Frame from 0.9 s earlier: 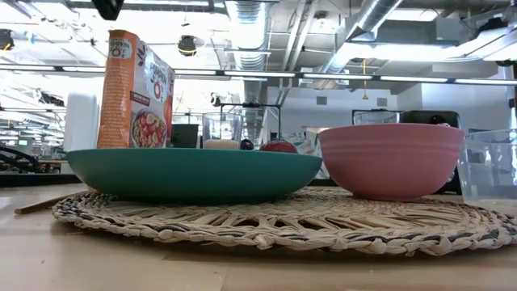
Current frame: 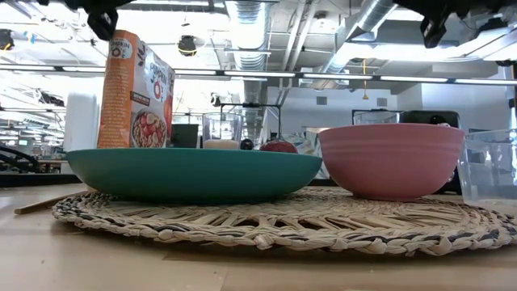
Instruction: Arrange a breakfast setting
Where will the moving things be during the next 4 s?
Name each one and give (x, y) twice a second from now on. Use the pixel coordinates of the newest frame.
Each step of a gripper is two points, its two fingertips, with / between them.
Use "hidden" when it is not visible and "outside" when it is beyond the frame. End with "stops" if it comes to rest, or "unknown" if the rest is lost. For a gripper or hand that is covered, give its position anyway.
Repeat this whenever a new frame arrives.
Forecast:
robot's left gripper: outside (136, 10)/(135, 9) (125, 29)/(124, 28) (129, 42)/(128, 42) (129, 43)/(129, 42) (129, 43)/(128, 42) (129, 43)/(128, 43) (130, 48)/(129, 48) (130, 48)/(129, 48)
robot's right gripper: outside/(390, 4) (415, 14)/(412, 18) (424, 30)/(421, 34) (420, 66)/(418, 70) stops

